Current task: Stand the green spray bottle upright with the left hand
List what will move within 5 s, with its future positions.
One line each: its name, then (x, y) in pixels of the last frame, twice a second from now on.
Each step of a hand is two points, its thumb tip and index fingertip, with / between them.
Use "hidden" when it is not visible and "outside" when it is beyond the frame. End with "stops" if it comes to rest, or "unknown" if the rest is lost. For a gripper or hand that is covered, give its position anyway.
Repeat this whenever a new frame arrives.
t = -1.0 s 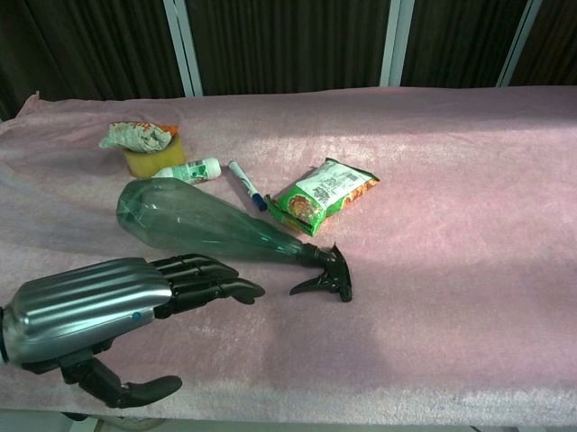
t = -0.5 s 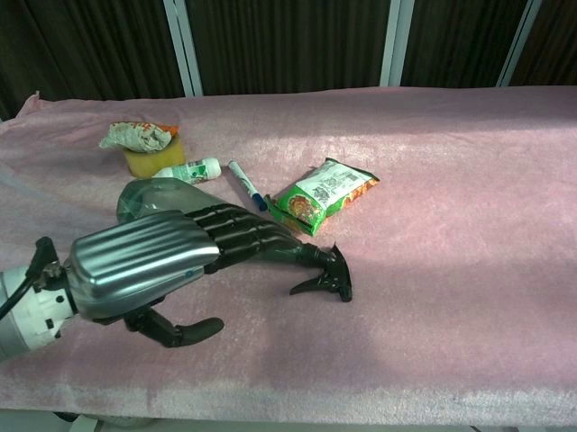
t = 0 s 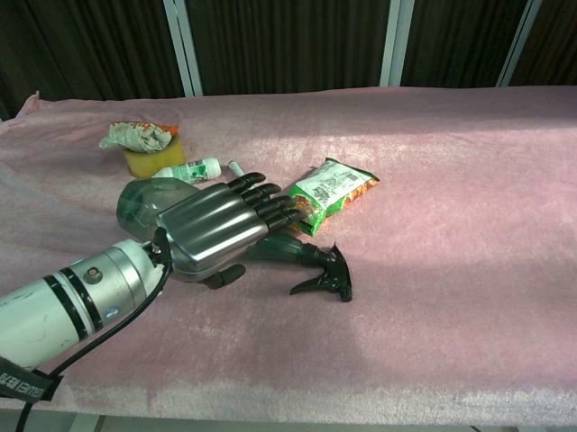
green spray bottle: (224, 233) (216, 230) (213, 182) (198, 132) (163, 109) (142, 130) (132, 145) (131, 151) (129, 153) (124, 151) (111, 154)
left robot hand: (244, 268)/(305, 215) (234, 257)/(274, 224) (224, 204)/(258, 157) (199, 129)/(213, 84) (154, 84)/(147, 49) (142, 131)/(126, 78) (131, 148)/(118, 96) (130, 158)/(119, 107) (127, 158)/(117, 109) (122, 157)/(107, 104) (111, 148)/(88, 97)

